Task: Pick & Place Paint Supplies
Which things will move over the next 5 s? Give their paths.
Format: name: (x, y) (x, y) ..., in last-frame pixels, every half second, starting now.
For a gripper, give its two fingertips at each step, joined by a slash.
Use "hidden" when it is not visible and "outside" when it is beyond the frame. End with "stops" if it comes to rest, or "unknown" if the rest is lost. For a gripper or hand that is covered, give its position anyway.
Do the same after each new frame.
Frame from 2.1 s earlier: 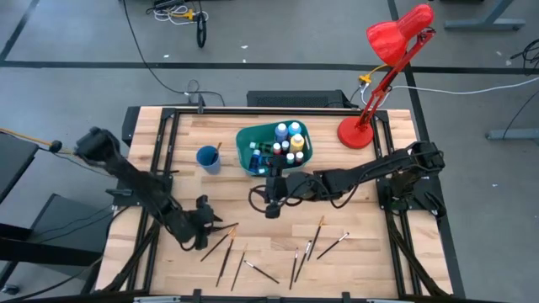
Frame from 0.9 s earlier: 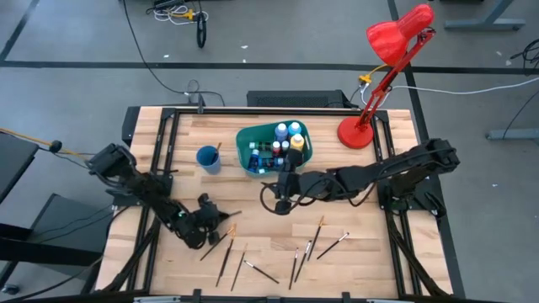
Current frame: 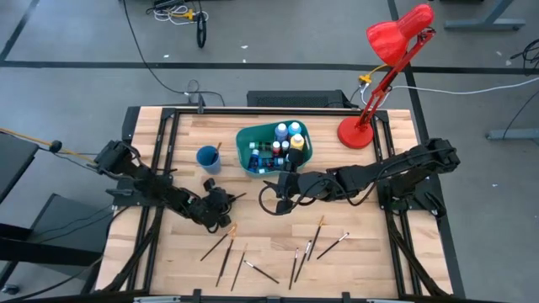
dark paintbrush: (230, 201) (230, 200) (227, 206) (216, 218) (214, 202) (211, 169) (210, 163) (211, 159) stops
robot's left gripper: (234, 196)/(236, 200) (236, 194)/(239, 198) (240, 201)/(240, 202) (239, 209)/(239, 210) (220, 182)/(220, 183) (207, 157)/(207, 158) (210, 158)/(208, 160) (216, 155)/(215, 157) (217, 154)/(215, 156) (211, 153)/(210, 157) (223, 182)/(224, 186)

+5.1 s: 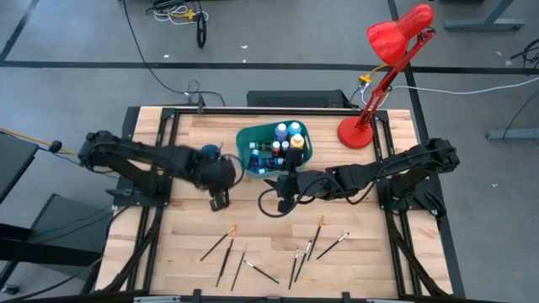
orange-tipped paintbrush: (219, 242) (219, 242) (219, 242) (220, 242) (220, 243) (221, 243) (222, 244) (221, 238) (220, 231) (214, 200) (201, 161)
robot's left gripper: (224, 185)/(225, 188) (231, 216)/(232, 220) (229, 218)/(230, 222) (229, 226)/(230, 232) (230, 230)/(231, 236) (232, 235)/(234, 241) (232, 232)/(233, 238) (234, 227)/(234, 228) (236, 218)/(236, 219) (228, 181)/(228, 182) (211, 142)/(211, 142)
robot's right gripper: (265, 179)/(267, 167) (272, 199)/(271, 186) (272, 208)/(271, 196) (272, 208)/(271, 196) (275, 208)/(274, 196) (274, 208)/(272, 196) stops

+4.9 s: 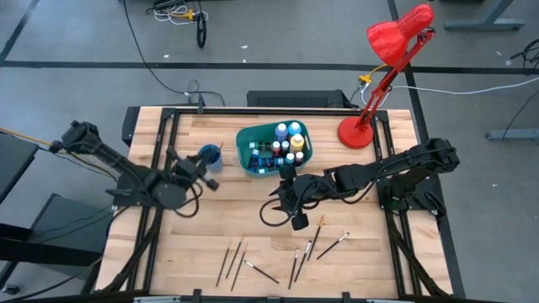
orange-tipped paintbrush: (200, 166) (209, 144) (213, 137) (214, 140) (215, 142) (213, 148) stops
robot's left gripper: (211, 149)/(212, 149) (215, 126)/(215, 126) (218, 115)/(218, 116) (232, 106)/(232, 107) (223, 111)/(223, 112) (223, 129)/(223, 129) (226, 136)/(228, 138) (230, 135)/(234, 139) (246, 175)/(249, 182) (248, 203)/(248, 210) (250, 198)/(250, 205)
robot's right gripper: (272, 208)/(269, 196) (271, 208)/(269, 196) (272, 208)/(269, 196) (272, 208)/(269, 196) (273, 208)/(270, 196) (272, 208)/(269, 196) (272, 208)/(269, 196) (272, 208)/(269, 196) (270, 208)/(267, 195) (281, 229)/(275, 218) (307, 238)/(300, 228)

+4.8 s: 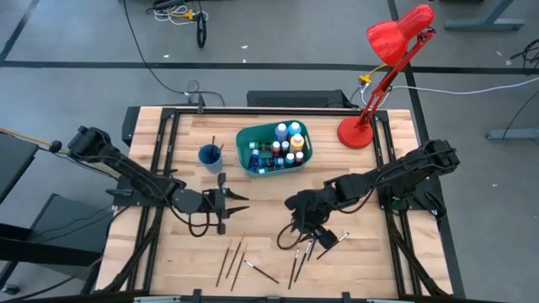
orange-tipped paintbrush: (316, 238) (316, 238) (316, 238) (316, 238) (316, 238) (316, 238) (316, 238) (313, 236) (305, 228) (283, 205) (254, 177)
black and silver paintbrush: (303, 261) (303, 261) (303, 261) (303, 261) (303, 261) (303, 261) (303, 261) (294, 256) (283, 249) stops
black and silver paintbrush: (294, 268) (294, 268) (294, 268) (294, 268) (294, 268) (294, 268) (294, 268) (290, 268) (279, 275) (273, 279) (273, 279)
robot's left gripper: (249, 200)/(249, 207) (250, 196)/(251, 203) (251, 196)/(251, 203) (251, 196)/(251, 203) (251, 196)/(251, 203) (251, 196)/(251, 203) (251, 196)/(251, 203) (251, 196)/(251, 203) (251, 196)/(251, 203) (252, 192)/(253, 199) (216, 151)/(221, 156)
robot's right gripper: (299, 241)/(291, 232) (319, 240)/(311, 231) (321, 227)/(315, 217) (316, 218)/(313, 208) (317, 220)/(313, 209) (325, 227)/(319, 219) (325, 228)/(318, 220) (323, 229)/(319, 225) (319, 227)/(319, 226) (288, 201)/(288, 200) (261, 167)/(261, 167)

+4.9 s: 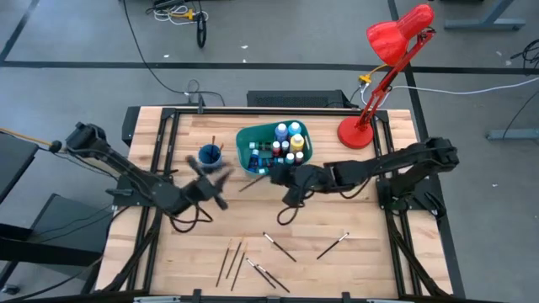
orange-tipped paintbrush: (258, 179) (241, 169) (225, 159) (217, 155) stops
robot's left gripper: (231, 162)/(235, 168) (210, 146)/(215, 151) (210, 147)/(215, 152) (211, 147)/(216, 152) (211, 147)/(216, 152) (215, 151)/(220, 156) (238, 196)/(238, 204) (241, 224)/(239, 231) (257, 227)/(255, 234) (272, 234)/(268, 240) (273, 237)/(270, 243)
robot's right gripper: (268, 174)/(267, 174) (238, 143)/(237, 143) (230, 149)/(229, 149) (229, 152)/(226, 153) (224, 147)/(222, 144) (253, 155)/(252, 151) (294, 183)/(294, 178) (300, 172)/(302, 168) (294, 166)/(296, 161) stops

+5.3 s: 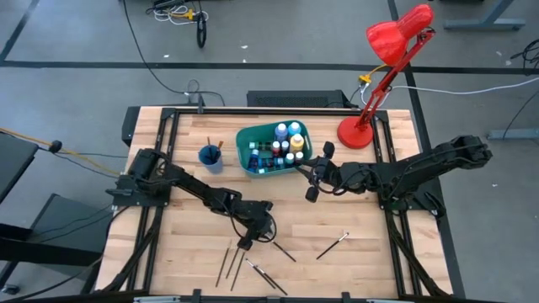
black and silver paintbrush: (280, 247) (281, 244) (281, 241) (278, 236) (261, 203) (259, 184) stops
robot's left gripper: (273, 235)/(270, 240) (273, 237)/(271, 243) (274, 237)/(273, 238) (272, 232)/(272, 233) (241, 196)/(241, 196) (249, 197)/(248, 201) (244, 196)/(244, 201) stops
robot's right gripper: (293, 166)/(295, 161) (292, 175)/(293, 170) (292, 175)/(293, 170) (291, 175)/(293, 170) (291, 175)/(293, 170) (292, 176)/(293, 171) (287, 180)/(288, 175) (278, 197)/(278, 192) (275, 192)/(277, 188) (275, 188)/(278, 182) (277, 187)/(280, 182)

